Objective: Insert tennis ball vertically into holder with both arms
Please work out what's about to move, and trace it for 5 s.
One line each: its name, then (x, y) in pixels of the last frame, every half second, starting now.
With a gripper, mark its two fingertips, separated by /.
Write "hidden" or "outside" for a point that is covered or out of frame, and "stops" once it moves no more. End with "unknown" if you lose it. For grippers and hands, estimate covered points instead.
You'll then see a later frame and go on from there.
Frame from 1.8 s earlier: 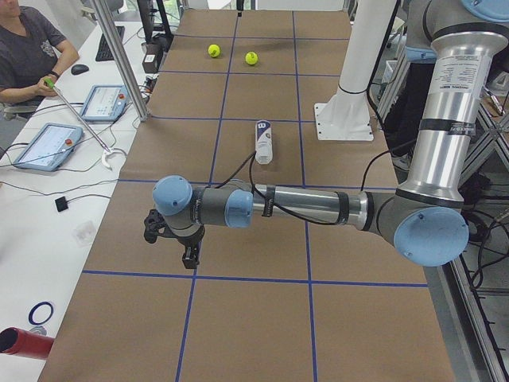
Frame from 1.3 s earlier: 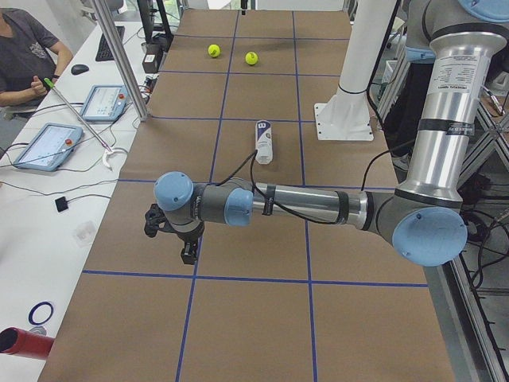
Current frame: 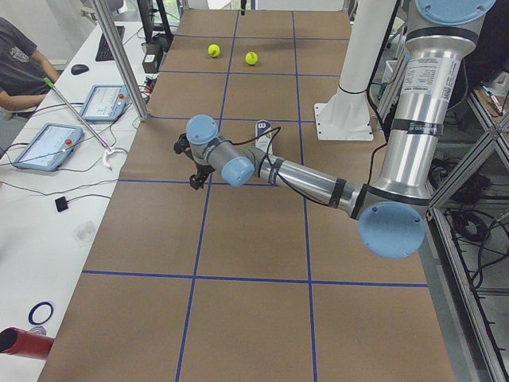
clear tennis ball can: (263, 142) (263, 142) (263, 142) (263, 142) (263, 142) (263, 142) (263, 142) (263, 142) (262, 142) (259, 137) (255, 127)
robot's left gripper: (202, 186)/(218, 168) (222, 132)/(238, 120) (236, 117)/(255, 113) (246, 108)/(264, 109) (251, 114)/(269, 116) (254, 118)/(272, 121) (253, 123)/(271, 125) (253, 126)/(270, 129) (252, 128)/(270, 131) (253, 129)/(268, 131) (245, 113)/(259, 116)

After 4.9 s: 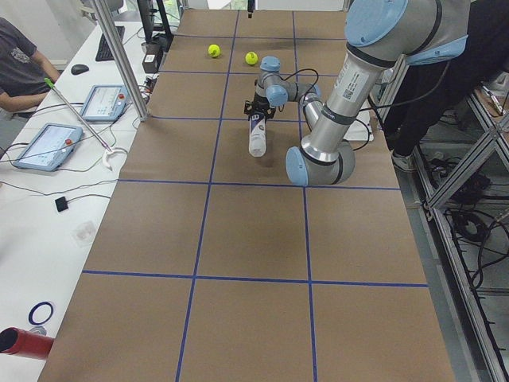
clear tennis ball can: (257, 134) (248, 108) (238, 83) (235, 81) (234, 83) (235, 84) (236, 85) (237, 88) (241, 91) (245, 93) (248, 96)
yellow tennis ball: (251, 58) (251, 58) (251, 58) (251, 58) (251, 58) (251, 58) (251, 58) (251, 58) (241, 56) (232, 55) (227, 54)
robot's left gripper: (249, 120)/(263, 123) (235, 82)/(249, 84) (225, 59)/(238, 55) (221, 67)/(234, 61) (222, 70)/(235, 63) (223, 70)/(236, 64) (223, 70)/(236, 64) (225, 74)/(237, 67) (230, 76)/(242, 70) (235, 79)/(247, 73) (238, 81)/(250, 76)
robot's right gripper: (251, 17)/(252, 12) (250, 17)/(251, 11) (248, 16)/(248, 11) (248, 24)/(248, 19) (250, 44)/(249, 38) (249, 59)/(249, 51) (252, 62)/(251, 55) (252, 62)/(251, 57) (238, 60)/(238, 56) (229, 58)/(231, 54) (226, 57)/(228, 54)

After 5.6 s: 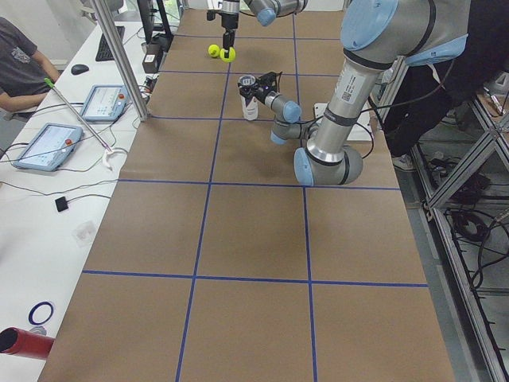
yellow tennis ball: (227, 54) (231, 56) (234, 58) (237, 61) (241, 67) (245, 72) (246, 74) (247, 87) (247, 102) (247, 115) (248, 116)
robot's right gripper: (226, 58)/(229, 55) (228, 58)/(231, 56) (232, 61)/(235, 58) (236, 64)/(238, 61) (239, 70)/(242, 67) (243, 75)/(245, 72) (245, 78)/(247, 74) (245, 79)/(247, 75) (245, 78)/(248, 73) (244, 75)/(247, 71) (232, 62)/(236, 57)

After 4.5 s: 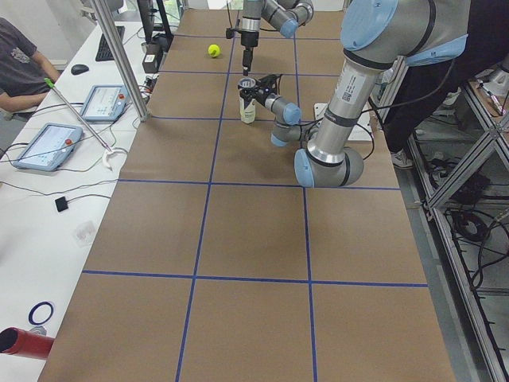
yellow tennis ball: (214, 51) (214, 51) (214, 51) (214, 51) (214, 51) (214, 51) (212, 48) (210, 43) (211, 42) (228, 50) (245, 59)
robot's right gripper: (245, 76)/(247, 71) (233, 64)/(237, 59) (215, 47)/(218, 40) (211, 44)/(214, 35) (213, 47)/(215, 39) (215, 52)/(216, 43) (216, 55)/(217, 47) (213, 53)/(214, 47) (210, 45)/(211, 40) (229, 54)/(231, 50) (248, 64)/(250, 61)

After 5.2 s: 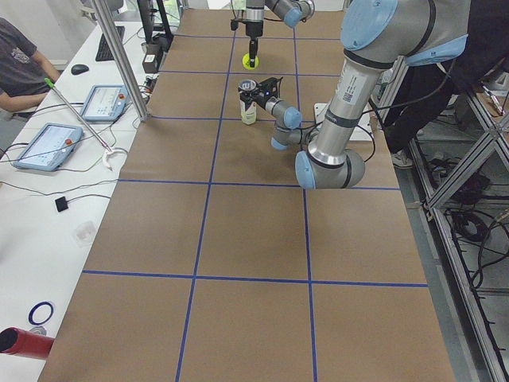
yellow tennis ball: (251, 61) (251, 69) (250, 75) (249, 80) (248, 85) (248, 92) (248, 98) (248, 105) stops
robot's left gripper: (239, 89)/(252, 83) (239, 89)/(252, 83) (239, 89)/(252, 83) (239, 89)/(252, 83) (239, 89)/(252, 83) (239, 89)/(252, 83) (239, 87)/(253, 80) (242, 95)/(257, 87) (238, 107)/(253, 96) (227, 132)/(239, 118) (211, 142)/(221, 131)
robot's right gripper: (252, 67)/(253, 64) (254, 76)/(255, 72) (252, 79)/(252, 75) (249, 81)/(250, 77) (248, 82)/(249, 77) (248, 82)/(249, 75) (245, 77)/(247, 71) (240, 65)/(242, 59) (232, 50)/(234, 44) (228, 37)/(229, 29) (226, 35)/(227, 27)

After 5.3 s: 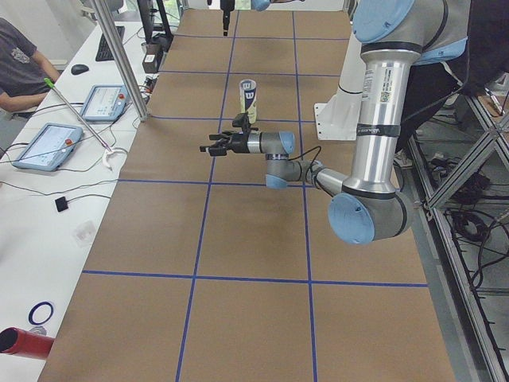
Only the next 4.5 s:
robot's left gripper: (200, 148)/(208, 138) (180, 162)/(188, 152) (168, 192)/(175, 174) (167, 216)/(168, 191) (174, 236)/(176, 210) (172, 267)/(179, 240) (185, 267)/(189, 239) (208, 266)/(209, 238) (212, 265)/(213, 237) (209, 261)/(212, 233)
robot's right gripper: (226, 35)/(226, 27) (225, 35)/(226, 27) (224, 34)/(225, 26) (228, 24)/(229, 16) (233, 15)/(232, 7) (236, 12)/(234, 5) (238, 13)/(237, 5) stops

